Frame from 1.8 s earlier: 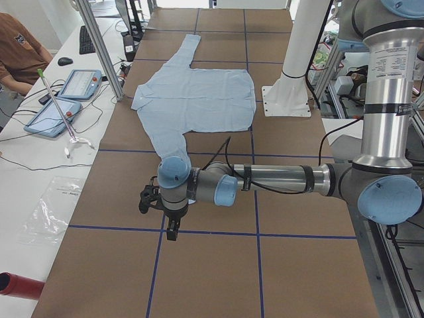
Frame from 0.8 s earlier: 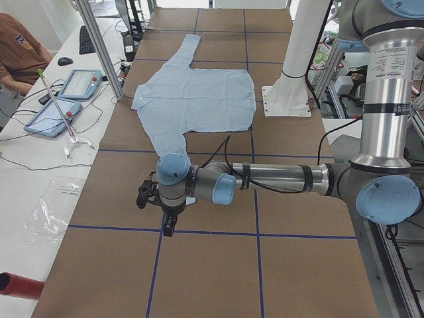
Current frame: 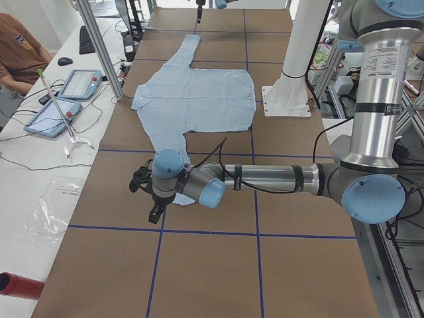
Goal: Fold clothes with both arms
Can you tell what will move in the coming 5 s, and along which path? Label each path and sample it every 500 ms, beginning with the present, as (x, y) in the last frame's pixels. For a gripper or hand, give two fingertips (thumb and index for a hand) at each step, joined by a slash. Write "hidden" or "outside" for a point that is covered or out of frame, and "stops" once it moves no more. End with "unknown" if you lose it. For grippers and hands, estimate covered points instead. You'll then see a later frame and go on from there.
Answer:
hand on the left: (31, 87)/(32, 93) (31, 87)/(32, 93) (31, 87)/(33, 93) (32, 86)/(33, 92) (35, 79)/(38, 84) (43, 64)/(47, 68) (50, 55)/(56, 59) (57, 55)/(66, 58) (58, 55)/(68, 59) stops
robot's right gripper: (200, 25)/(200, 20) (199, 33)/(198, 28) (200, 37)/(200, 32) (200, 38)/(200, 35) (198, 39)/(198, 35) (199, 39)/(199, 35) (198, 38)/(198, 37) (195, 35)/(195, 35) (184, 31)/(184, 31) (173, 36)/(173, 36) (175, 55)/(175, 55)

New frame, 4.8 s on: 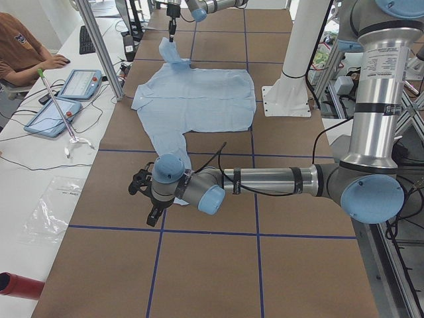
robot's left gripper: (154, 221)/(166, 201) (155, 223)/(166, 203) (156, 225)/(167, 204) (154, 225)/(165, 204) (155, 222)/(164, 200) (168, 216)/(172, 195) (175, 215)/(176, 195) (178, 213)/(180, 194) (185, 209)/(187, 192) (185, 208)/(187, 194) (184, 208)/(185, 197)
robot's right gripper: (172, 47)/(172, 47) (179, 73)/(179, 73) (181, 100)/(181, 100) (188, 113)/(186, 109) (190, 107)/(188, 99) (190, 81)/(189, 73) (188, 60)/(186, 52) (189, 47)/(186, 40) (190, 43)/(187, 36) stops

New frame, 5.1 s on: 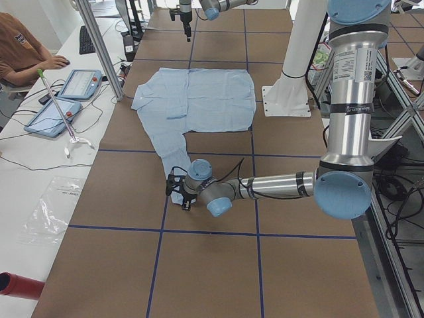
light blue long-sleeved shirt: (191, 109) (191, 109) (191, 109) (191, 109) (191, 109) (192, 108) (193, 105) (194, 102) stops
robot's left gripper: (184, 208)/(185, 197) (184, 206)/(185, 198) (183, 204)/(184, 198) (183, 203)/(184, 199) (183, 198)/(183, 198) (181, 171)/(181, 171) (172, 116)/(172, 116) (172, 71)/(172, 71) (171, 58)/(171, 58) (177, 55)/(177, 55) (179, 57)/(179, 57)
robot's right gripper: (190, 43)/(187, 36) (190, 42)/(187, 36) (190, 42)/(188, 36) (190, 42)/(188, 36) (190, 42)/(188, 36) (192, 42)/(190, 35) (195, 37)/(194, 31) stops

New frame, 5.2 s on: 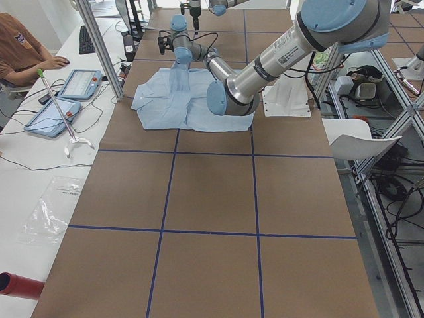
robot's left gripper: (179, 63)/(179, 63) (194, 66)/(194, 66) (198, 75)/(196, 63) (198, 83)/(196, 70) (203, 94)/(203, 81) (210, 99)/(211, 85) (211, 99)/(212, 84) (211, 99)/(212, 84) (211, 98)/(212, 84) (211, 99)/(212, 84) (218, 115)/(217, 101)
robot's right gripper: (198, 35)/(196, 29) (197, 36)/(196, 29) (197, 36)/(196, 29) (197, 41)/(197, 36) (213, 54)/(213, 49) (232, 67)/(232, 61) (242, 71)/(242, 64) (244, 74)/(243, 70) (243, 74)/(243, 70) (244, 72)/(244, 72) (244, 70)/(244, 70)

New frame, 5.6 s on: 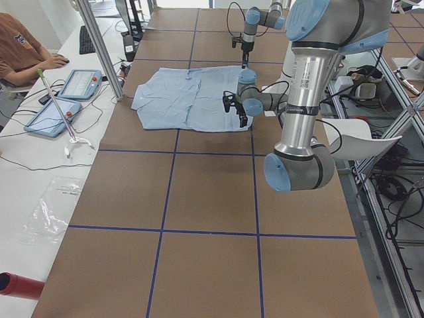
robot's left gripper: (244, 127)/(241, 116) (246, 129)/(244, 120) (246, 131)/(244, 124) (244, 132)/(242, 127) (244, 128)/(244, 128) (243, 126)/(243, 126) (241, 124)/(241, 124) (239, 125)/(239, 125) (239, 122)/(239, 122) stops
robot's right gripper: (244, 69)/(244, 69) (244, 69)/(244, 69) (243, 69)/(243, 69) (243, 69)/(243, 69) (243, 69)/(243, 69) (241, 68)/(241, 68) (237, 65)/(237, 65) (235, 63)/(235, 63) (233, 62)/(233, 62) (232, 60)/(232, 60) (230, 58)/(230, 58)

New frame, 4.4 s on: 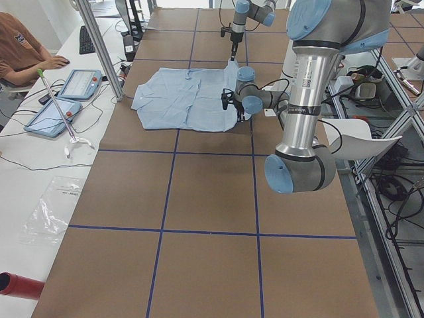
light blue long-sleeved shirt: (193, 99) (191, 98) (190, 98) (185, 98) (180, 97) (176, 97) (172, 97) (169, 97) stops
hand on the left: (58, 56)/(70, 61) (58, 56)/(70, 61) (58, 56)/(69, 61) (53, 54)/(61, 56) (34, 78)/(37, 83) (31, 82)/(34, 87) stops
robot's left gripper: (238, 121)/(238, 121) (238, 122)/(238, 122) (235, 118)/(235, 118) (222, 109)/(222, 109) (206, 104)/(206, 104) (183, 103)/(183, 103) (164, 108)/(164, 108) (157, 114)/(157, 114) (152, 118)/(152, 118) (152, 121)/(152, 121) (152, 124)/(152, 124)
robot's right gripper: (233, 61)/(233, 61) (230, 58)/(230, 58) (228, 57)/(228, 57) (220, 54)/(220, 54) (206, 51)/(207, 51) (190, 50)/(190, 50) (176, 51)/(176, 51) (167, 56)/(167, 56) (165, 56)/(165, 56) stops

